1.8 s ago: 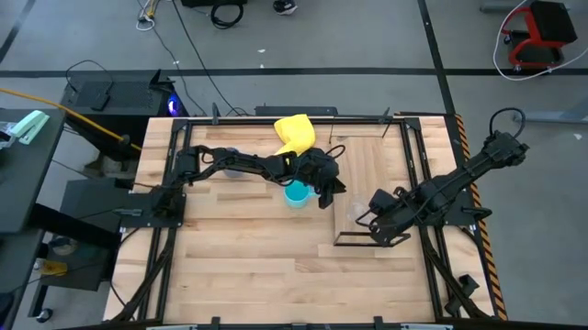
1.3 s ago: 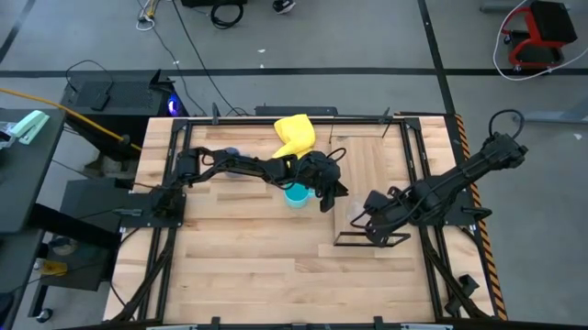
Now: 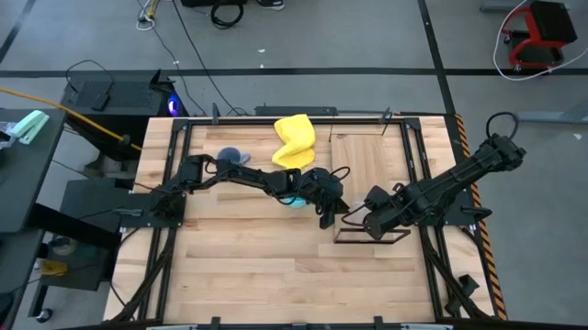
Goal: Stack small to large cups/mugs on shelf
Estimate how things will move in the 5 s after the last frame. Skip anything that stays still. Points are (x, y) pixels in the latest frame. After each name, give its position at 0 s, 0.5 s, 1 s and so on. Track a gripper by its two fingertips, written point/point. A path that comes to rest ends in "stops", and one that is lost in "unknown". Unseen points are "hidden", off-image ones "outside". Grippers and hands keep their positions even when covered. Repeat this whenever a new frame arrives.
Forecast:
robot's left gripper: (349, 208)/(349, 212) (347, 190)/(347, 192) (350, 191)/(351, 194) (352, 202)/(352, 205) (350, 200)/(351, 203) (349, 196)/(349, 199) (327, 182)/(328, 185) (268, 167)/(269, 170) (249, 164)/(250, 166) (225, 166)/(226, 167) (222, 181)/(223, 182)
robot's right gripper: (376, 213)/(376, 213) (377, 216)/(377, 216) (378, 210)/(378, 210) (378, 210)/(378, 210) (379, 214)/(379, 214) (377, 219)/(378, 218) (375, 217)/(375, 216) (363, 198)/(363, 197) (349, 169)/(350, 168) (332, 165)/(332, 164) (313, 168)/(314, 165)

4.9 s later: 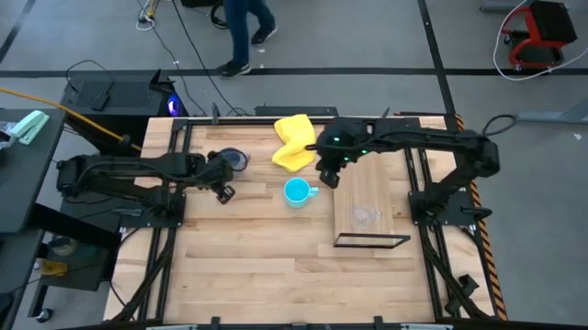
turquoise mug: (298, 192) (298, 192) (298, 192) (298, 192) (298, 192) (298, 192) (299, 192) (300, 192) (311, 186) (330, 176) (356, 178)
robot's left gripper: (223, 179)/(223, 179) (230, 186)/(231, 187) (233, 185)/(234, 187) stops
robot's right gripper: (316, 169)/(317, 166) (302, 164)/(305, 160) (307, 176)/(309, 171) (302, 184)/(303, 179) (299, 182)/(301, 177) (300, 182)/(302, 177) (301, 184)/(303, 179) (303, 181)/(303, 180) (302, 181)/(303, 180) (334, 166)/(334, 166) (362, 166)/(363, 166)

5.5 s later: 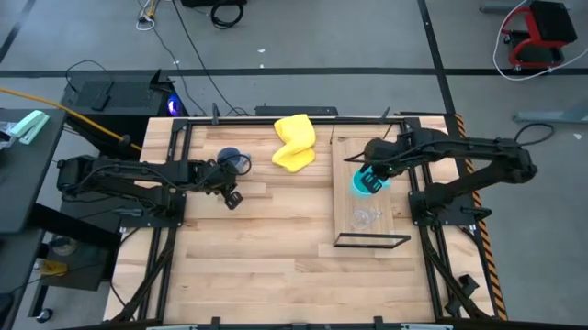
gray-blue mug: (232, 162) (232, 162) (232, 162) (232, 162) (232, 162) (232, 162) (232, 162) (232, 162) (232, 162) (242, 156) (269, 142)
robot's left gripper: (237, 184)/(237, 185) (237, 185)/(237, 185) (237, 184)/(238, 185) (237, 184)/(238, 186) (236, 183)/(238, 184) (237, 168)/(237, 168) (226, 167)/(229, 171) (228, 168)/(231, 174) (231, 167)/(232, 169) (238, 164)/(239, 165) (266, 151)/(266, 152)
robot's right gripper: (373, 173)/(373, 173) (370, 171)/(370, 171) (370, 173)/(370, 173) (369, 174)/(371, 172) (371, 171)/(374, 168) (368, 166)/(371, 163) (368, 166)/(371, 163) (367, 165)/(370, 163) (367, 165)/(370, 162) (367, 164)/(369, 160) (373, 172)/(374, 168)

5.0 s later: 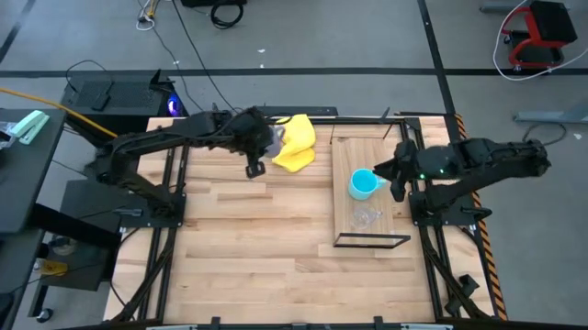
gray-blue mug: (269, 142) (299, 141) (322, 141) (322, 149) (317, 160) (314, 167) stops
robot's left gripper: (266, 151)/(266, 152) (294, 149)/(294, 150) (319, 145)/(319, 146) (321, 159)/(321, 160) (310, 170)/(310, 171) (310, 176)/(310, 177) (312, 177)/(312, 179) (313, 174)/(313, 181) (299, 157)/(300, 166) (275, 138)/(277, 145) (270, 138)/(273, 143)
robot's right gripper: (373, 172)/(374, 168) (377, 182)/(378, 178) (383, 184)/(384, 180) (382, 190)/(383, 185) (382, 190)/(383, 185) (382, 190)/(383, 185) (382, 190)/(383, 185) (382, 190)/(383, 185) (381, 190)/(382, 185) (380, 187)/(381, 183) (382, 159)/(384, 155)

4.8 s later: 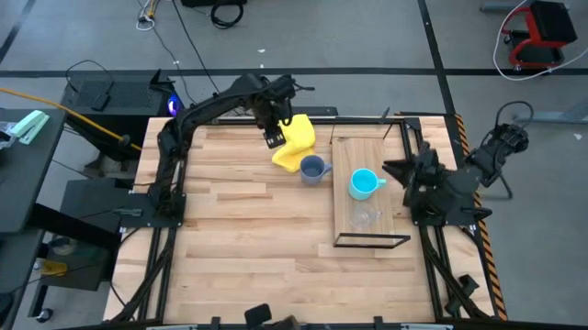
robot's left gripper: (273, 133)/(275, 139) (261, 151)/(263, 155) (254, 158)/(256, 163) (257, 165)/(260, 170) (260, 158)/(263, 163) stops
robot's right gripper: (382, 169)/(383, 164) (372, 141)/(374, 137) (341, 128)/(343, 124) (328, 144)/(330, 140) (318, 159)/(321, 153) (319, 161)/(322, 156) (316, 162)/(318, 157) (317, 163)/(319, 157) (318, 161)/(320, 156) (321, 165)/(323, 160) (321, 163)/(322, 162)

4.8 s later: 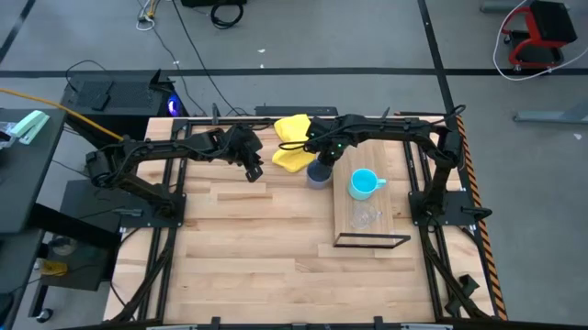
gray-blue mug: (320, 173) (328, 160) (336, 148) (355, 139) (366, 152) stops
robot's right gripper: (321, 163)/(322, 162) (317, 158)/(317, 157) (341, 138)/(341, 138) (363, 128)/(363, 128) (372, 144)/(373, 143) (374, 145)/(374, 144) (373, 143)/(373, 143) (372, 144)/(373, 144) (370, 145)/(373, 144) (372, 143)/(375, 142) (388, 139)/(390, 137)

